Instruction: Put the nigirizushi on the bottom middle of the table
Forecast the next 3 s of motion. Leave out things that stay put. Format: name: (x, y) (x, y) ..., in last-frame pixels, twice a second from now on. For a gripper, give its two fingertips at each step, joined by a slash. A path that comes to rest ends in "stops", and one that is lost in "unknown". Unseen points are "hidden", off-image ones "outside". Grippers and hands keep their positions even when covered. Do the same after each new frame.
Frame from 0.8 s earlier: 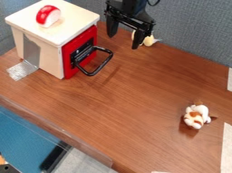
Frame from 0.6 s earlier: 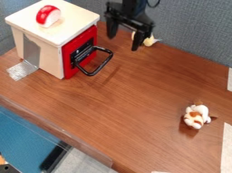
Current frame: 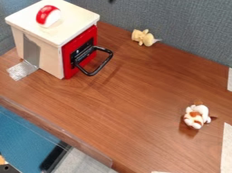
red and white nigiri sushi: (48, 16) (48, 16) (48, 16) (45, 16) (42, 8) (58, 55) (67, 83)
black robot gripper: (87, 0)/(111, 2) outside (34, 4)/(58, 14) (37, 12)/(55, 20) (35, 6)/(54, 13) (52, 52)/(70, 61) (63, 79)/(79, 90)

